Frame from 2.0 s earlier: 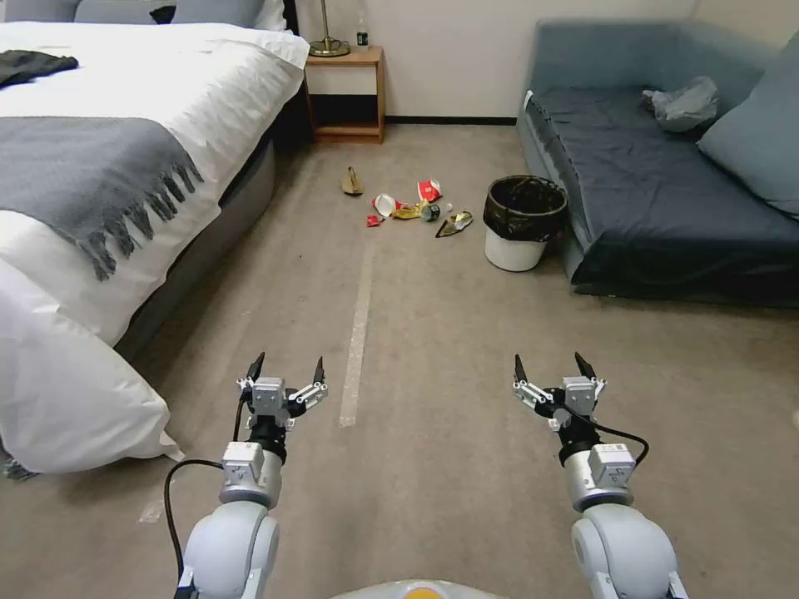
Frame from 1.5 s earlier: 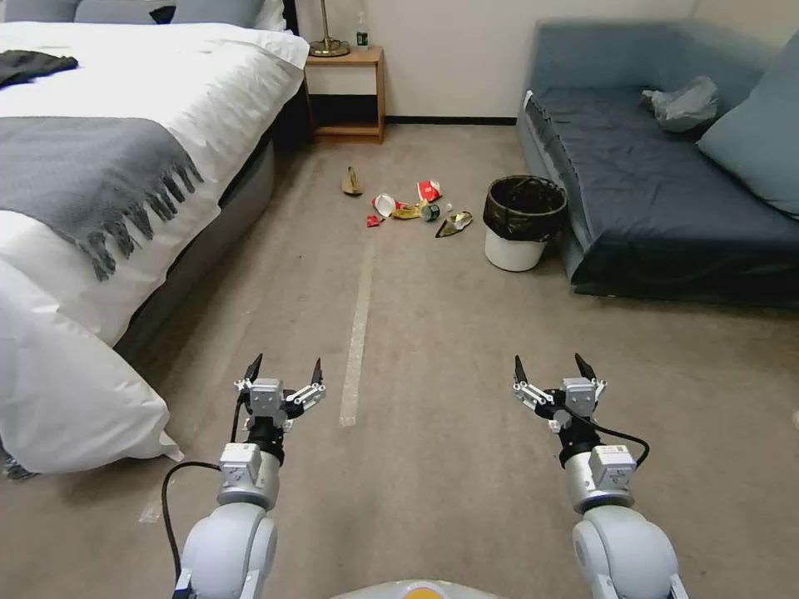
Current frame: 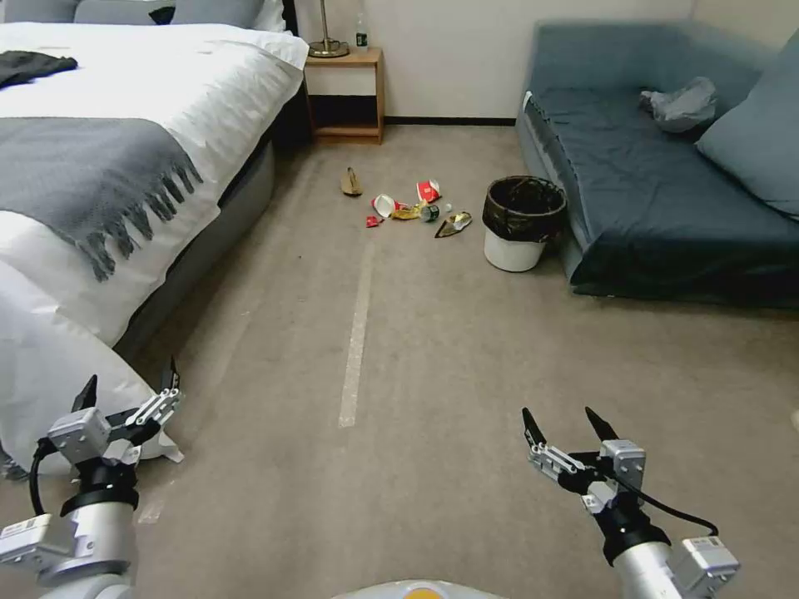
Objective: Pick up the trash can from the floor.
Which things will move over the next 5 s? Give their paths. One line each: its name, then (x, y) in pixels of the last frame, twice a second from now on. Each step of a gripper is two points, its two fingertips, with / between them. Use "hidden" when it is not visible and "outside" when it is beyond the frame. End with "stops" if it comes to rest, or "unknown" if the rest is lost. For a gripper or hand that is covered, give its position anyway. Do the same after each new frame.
white trash can with black liner: (523, 222) (487, 218) (444, 214) (428, 214) (427, 216) (426, 217) (427, 221) (428, 226) (428, 235) (430, 249) (431, 268)
robot's left gripper: (93, 373)/(170, 351) (106, 373)/(180, 353) (109, 374)/(183, 354) (112, 376)/(185, 356) (114, 379)/(186, 358) (120, 380)/(189, 360) stops

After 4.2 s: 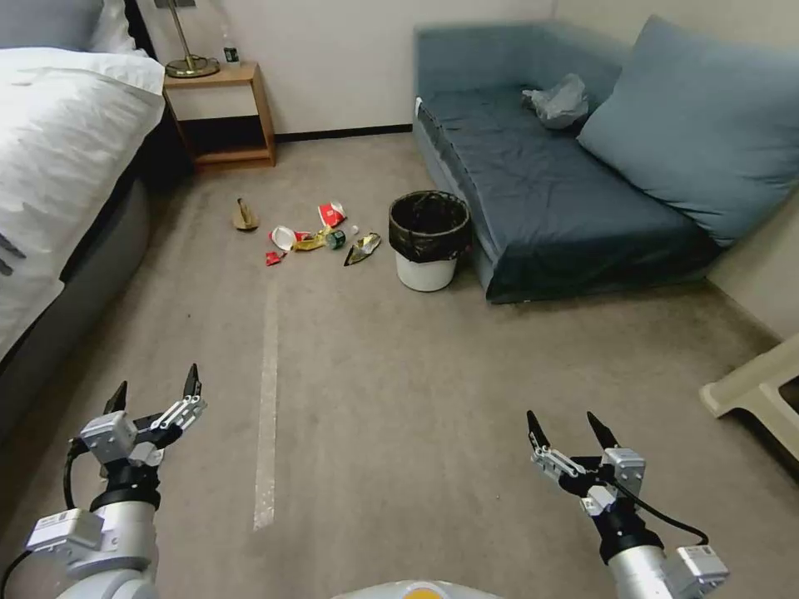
white trash can with black liner: (428, 240) (431, 256) (431, 277) (433, 303) (436, 330) (440, 356) (443, 377) stops
robot's left gripper: (124, 380)/(193, 360) (124, 381)/(193, 361) (125, 382)/(194, 363) (128, 383)/(196, 364) (132, 384)/(199, 365) (138, 383)/(205, 364) (151, 373)/(216, 359) (203, 316)/(255, 302) (294, 297)/(338, 289) (344, 336)/(388, 334) (362, 349)/(404, 347)
robot's right gripper: (590, 412)/(532, 411) (590, 414)/(532, 413) (589, 414)/(532, 413) (591, 415)/(533, 414) (592, 413)/(534, 412) (590, 408)/(532, 408) (582, 397)/(524, 407) (601, 391)/(540, 399) (621, 392)/(553, 399) (644, 385)/(570, 392) (653, 385)/(578, 392)

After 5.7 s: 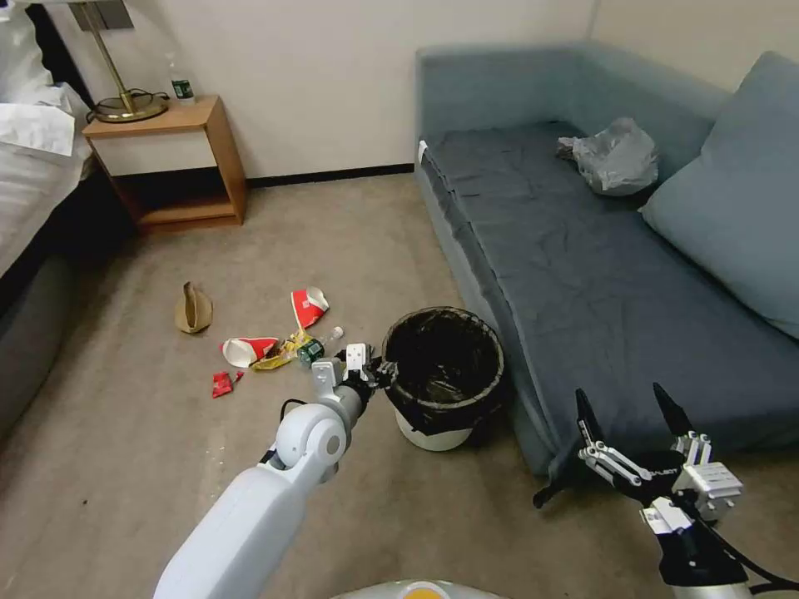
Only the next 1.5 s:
white trash can with black liner: (443, 377) (428, 375) (412, 373) (397, 371)
robot's left gripper: (386, 355)/(400, 354) (392, 359)/(395, 358) (375, 349)/(378, 349) (338, 338)/(341, 337)

